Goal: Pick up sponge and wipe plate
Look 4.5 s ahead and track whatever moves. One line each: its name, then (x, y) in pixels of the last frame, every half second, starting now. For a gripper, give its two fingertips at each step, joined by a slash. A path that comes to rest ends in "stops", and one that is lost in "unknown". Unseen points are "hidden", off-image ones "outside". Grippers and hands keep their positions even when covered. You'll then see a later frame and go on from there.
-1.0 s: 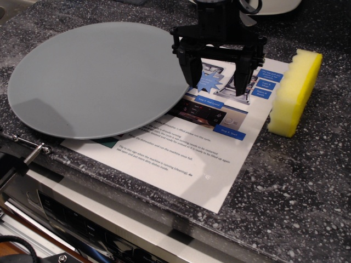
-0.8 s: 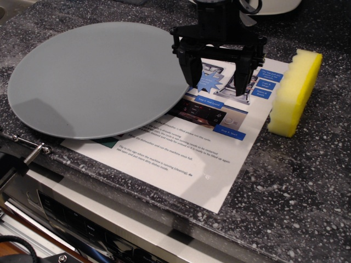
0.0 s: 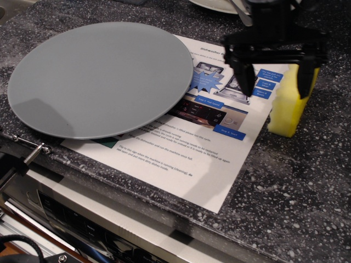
yellow sponge: (295, 92) (296, 90) (298, 88) (275, 84) (186, 70) (145, 77) (146, 76) (141, 57) (124, 47) (93, 41)
gray plate: (100, 80) (100, 80) (100, 80) (100, 80) (100, 80) (101, 80) (101, 78) (97, 64) (83, 53) (75, 48)
black robot gripper: (248, 96)/(303, 99) (267, 105)/(315, 108) (271, 107)/(308, 114) (255, 104)/(280, 110) (163, 91)/(182, 95) (117, 97)/(133, 102) (118, 96)/(134, 101) (115, 76)/(129, 81) (96, 64)/(109, 69) (67, 56)/(82, 61)

